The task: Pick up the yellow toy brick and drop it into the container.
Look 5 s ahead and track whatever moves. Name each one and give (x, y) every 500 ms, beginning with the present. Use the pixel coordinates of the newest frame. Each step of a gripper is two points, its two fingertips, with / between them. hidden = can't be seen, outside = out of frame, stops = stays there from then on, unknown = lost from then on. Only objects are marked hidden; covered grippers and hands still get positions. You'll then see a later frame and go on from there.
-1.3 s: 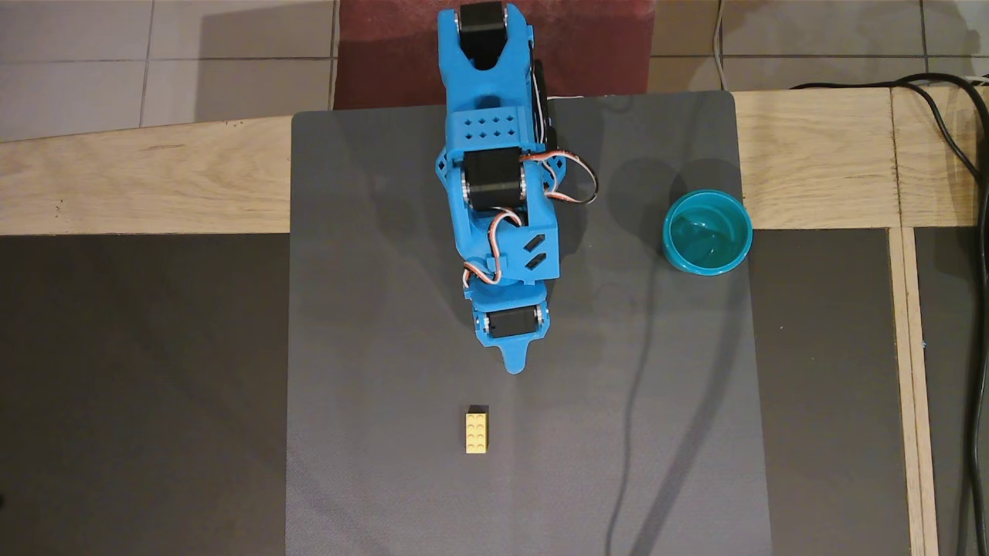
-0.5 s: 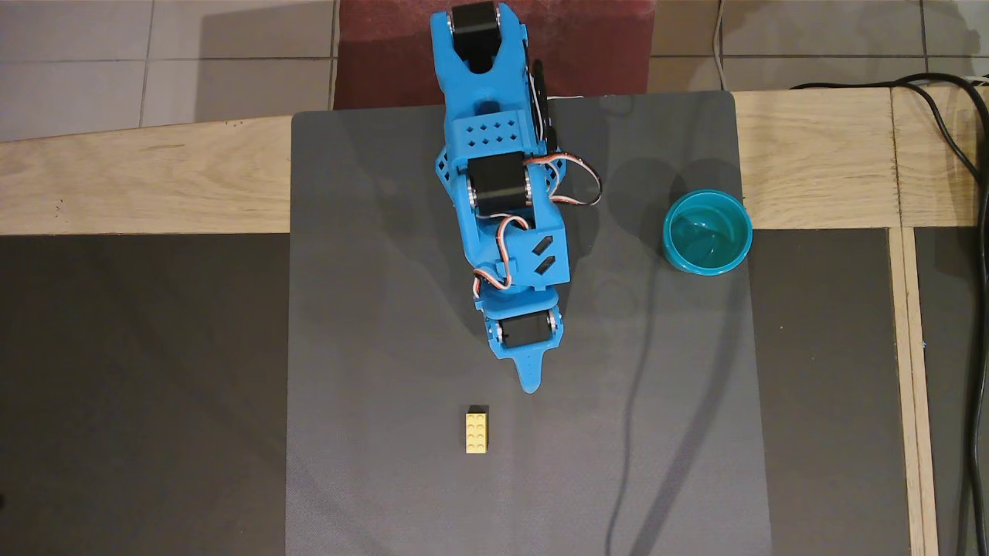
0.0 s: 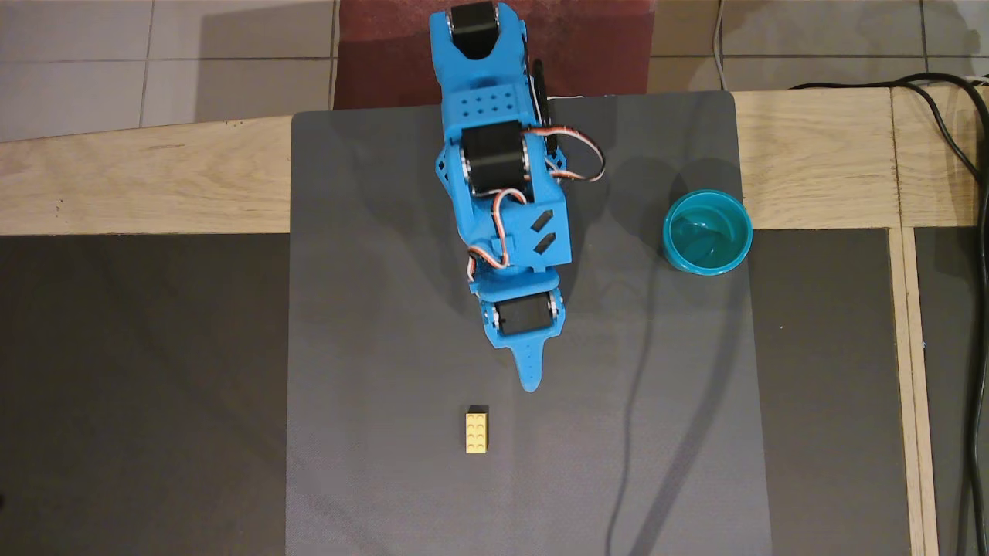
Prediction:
yellow toy brick: (476, 431) hidden hidden (476, 431) hidden hidden (476, 431) (476, 431) (476, 431) (506, 423) (544, 413)
blue robot gripper: (530, 388)/(529, 378) (503, 421)/(498, 414) (476, 454)/(468, 449) (454, 471)/(436, 466) (476, 451)/(443, 445) (496, 428)/(452, 421) (502, 424)/(458, 419) (512, 423)/(469, 421) (511, 427)/(468, 425) (534, 420)/(496, 416) (565, 409)/(533, 404)

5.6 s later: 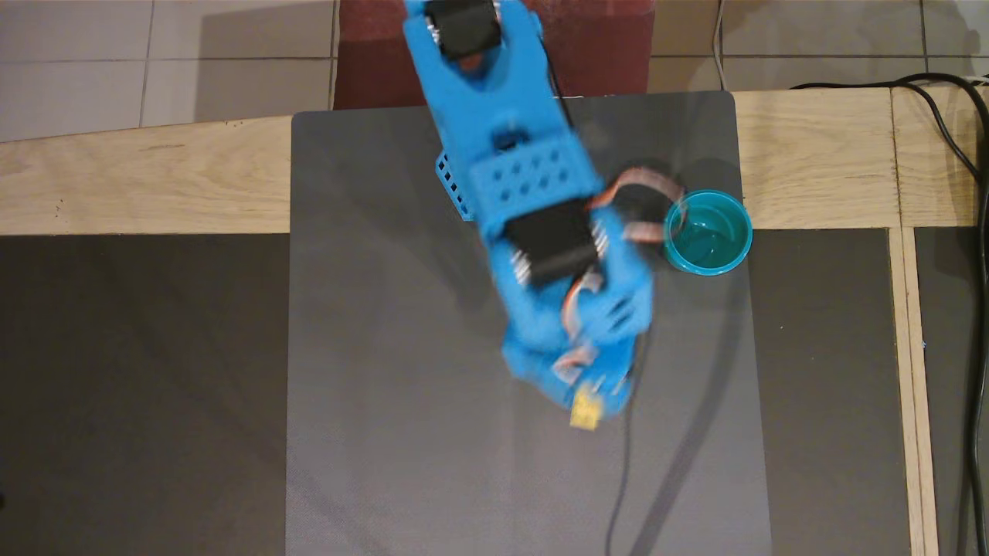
yellow toy brick: (589, 402) (654, 280) (699, 216) (705, 220) (714, 221) (724, 204) (715, 223) (696, 238) stops
blue robot gripper: (601, 397)/(576, 389) (666, 273)/(640, 274) (711, 208)/(685, 213) (717, 212)/(691, 216) (726, 213)/(700, 218) (737, 196)/(710, 203) (747, 189)/(712, 199) (738, 192)/(712, 199) (650, 356)/(637, 350) (486, 364)/(486, 353) (464, 368)/(466, 357)

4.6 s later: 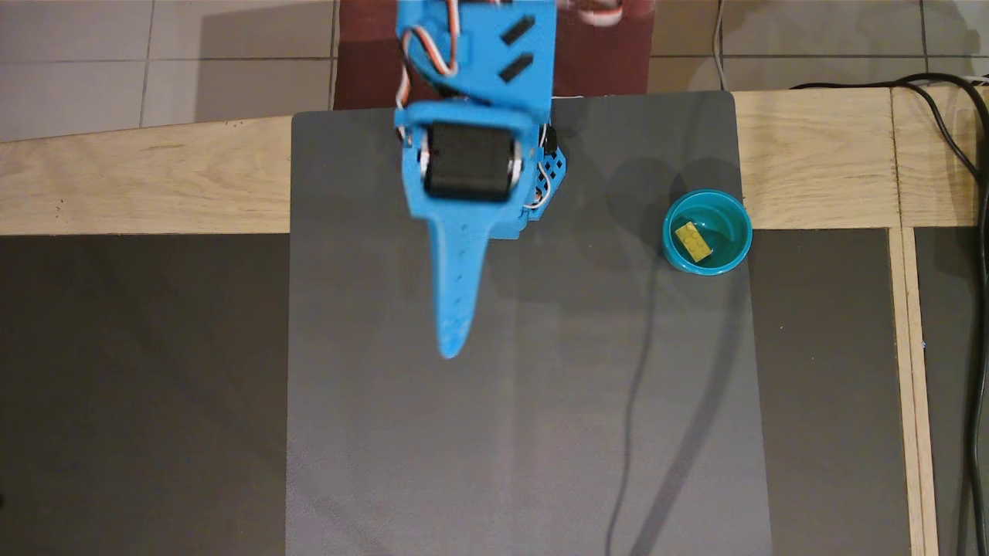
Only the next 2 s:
blue robot gripper: (450, 355)/(453, 344) (467, 372)/(469, 360) (485, 388)/(486, 376) (500, 401)/(500, 389) (501, 398)/(501, 386)

